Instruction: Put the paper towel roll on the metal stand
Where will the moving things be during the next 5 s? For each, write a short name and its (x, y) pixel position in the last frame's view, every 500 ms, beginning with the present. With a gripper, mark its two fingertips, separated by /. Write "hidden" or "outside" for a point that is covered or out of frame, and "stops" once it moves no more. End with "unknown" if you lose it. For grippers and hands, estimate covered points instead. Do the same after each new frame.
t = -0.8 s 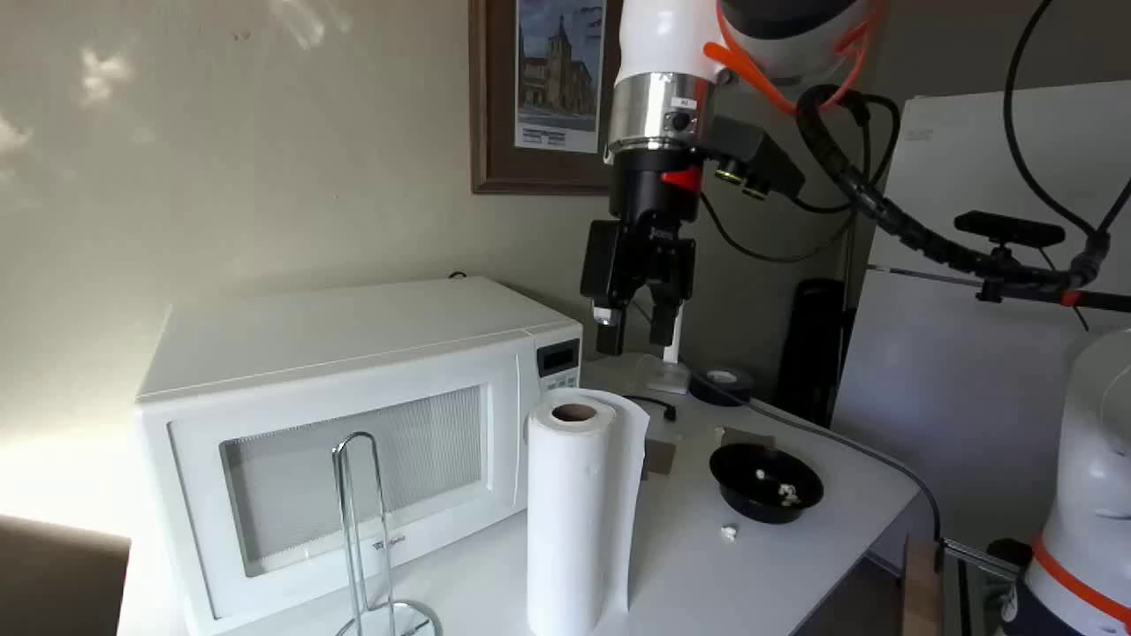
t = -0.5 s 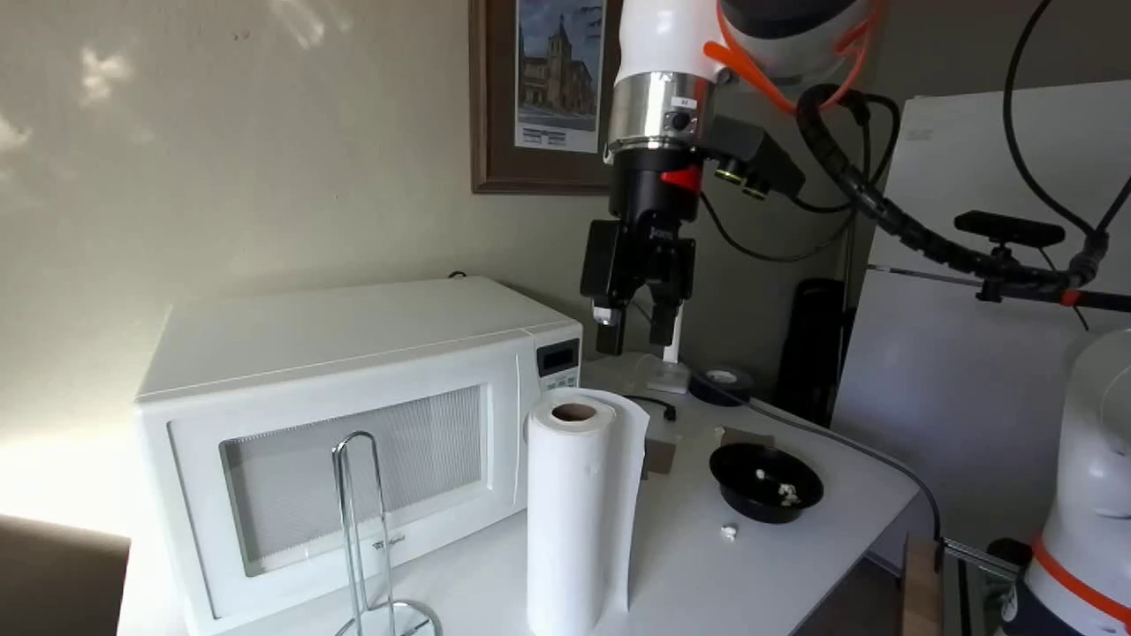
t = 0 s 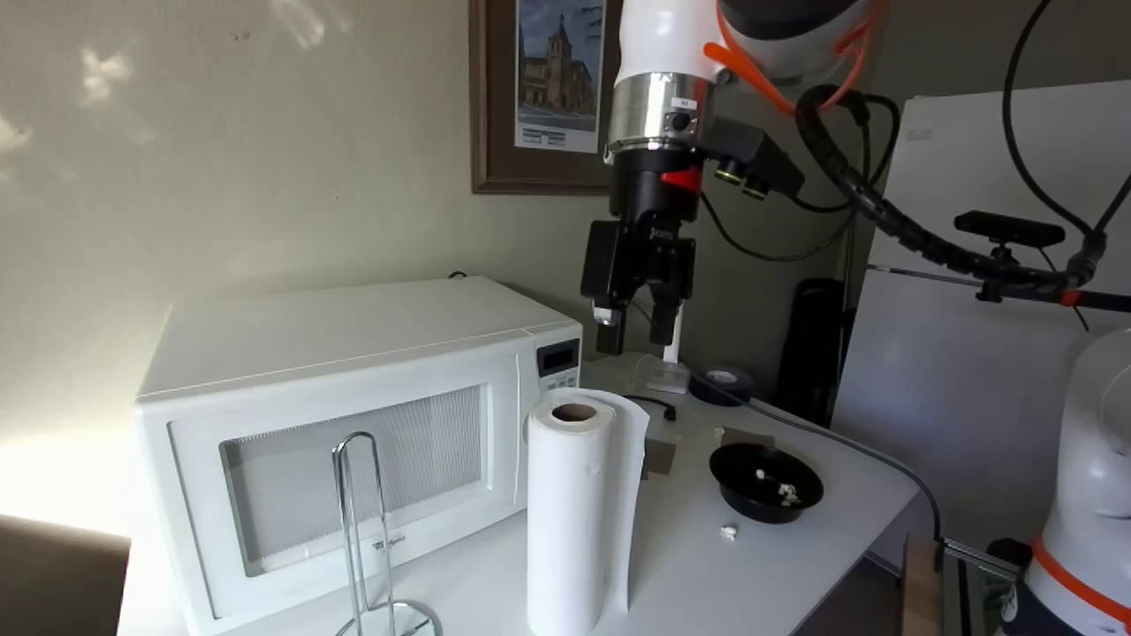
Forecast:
white paper towel roll: (576, 519) (576, 519) (576, 519) (576, 519) (578, 516) (575, 506) (558, 450) (530, 393) (491, 356) (469, 334) (446, 297)
gripper: (658, 344)/(612, 355) (662, 338)/(627, 358) (643, 355)/(611, 377) (621, 379)/(587, 402) (610, 402)/(590, 416) (597, 404)/(592, 408) (585, 347)/(581, 350) (558, 273)/(553, 275) (516, 231)/(509, 231) (505, 227)/(499, 228) (484, 173)/(477, 172)

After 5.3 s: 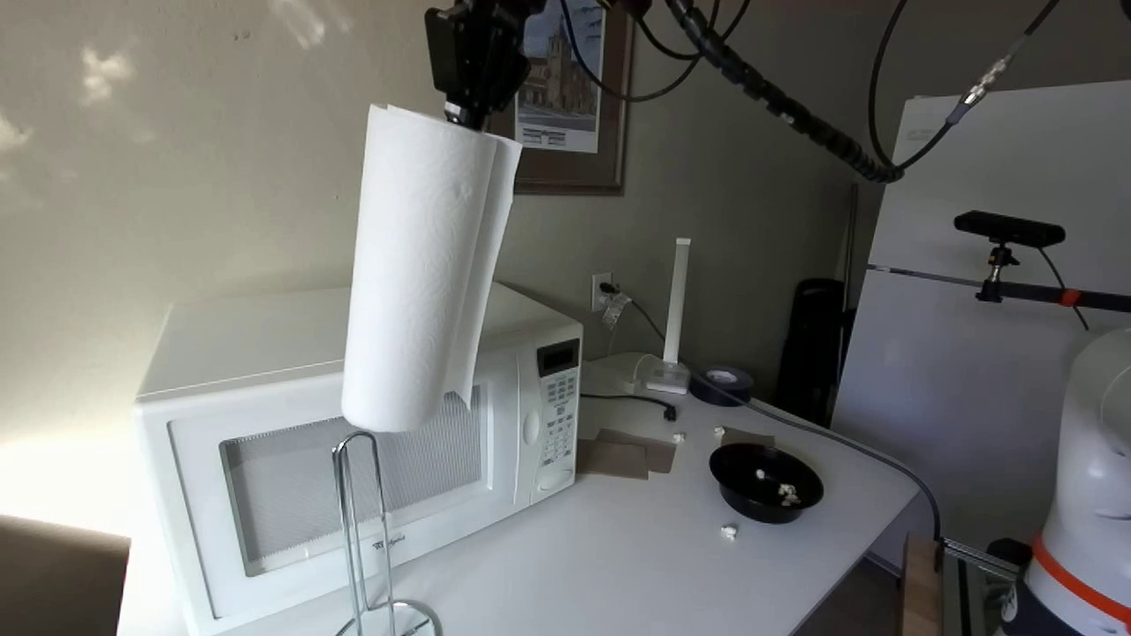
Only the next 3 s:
white paper towel roll: (421, 267) (398, 266) (380, 286) (377, 308) (377, 327) (375, 381) (377, 496)
gripper: (461, 151)/(454, 151) (439, 136)/(432, 135) (418, 166)/(411, 166) (412, 184)/(405, 184) (411, 200)/(404, 200) (408, 217)/(399, 218) (412, 219)/(393, 222)

